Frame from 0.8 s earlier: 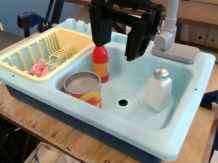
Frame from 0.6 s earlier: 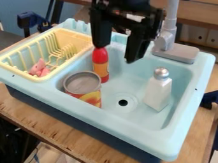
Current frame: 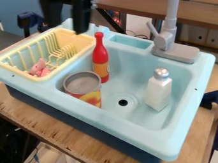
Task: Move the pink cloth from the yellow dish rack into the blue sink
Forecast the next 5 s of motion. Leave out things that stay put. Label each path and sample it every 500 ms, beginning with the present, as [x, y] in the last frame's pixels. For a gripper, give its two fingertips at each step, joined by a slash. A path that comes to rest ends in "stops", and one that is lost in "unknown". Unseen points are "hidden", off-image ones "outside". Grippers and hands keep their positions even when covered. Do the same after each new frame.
pink plush toy: [40, 70] [40, 70] [40, 70] [40, 70] [40, 70] [40, 70] [41, 71] [47, 64] [67, 57] [101, 57] [117, 63]
black gripper: [52, 27]/[79, 34] [23, 33]/[48, 38] [15, 45]/[41, 49] [16, 53]/[41, 56] [21, 59]/[47, 60] [29, 66]/[54, 64] [38, 73]/[56, 70] [47, 62]/[56, 62] [66, 51]/[71, 52] [98, 50]/[103, 51] [113, 56]/[119, 57]

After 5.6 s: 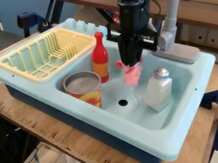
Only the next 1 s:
pink plush toy: [131, 71] [129, 81] [129, 85]
black gripper: [127, 65]/[132, 66] [124, 75]/[130, 76] [121, 75]/[136, 78]

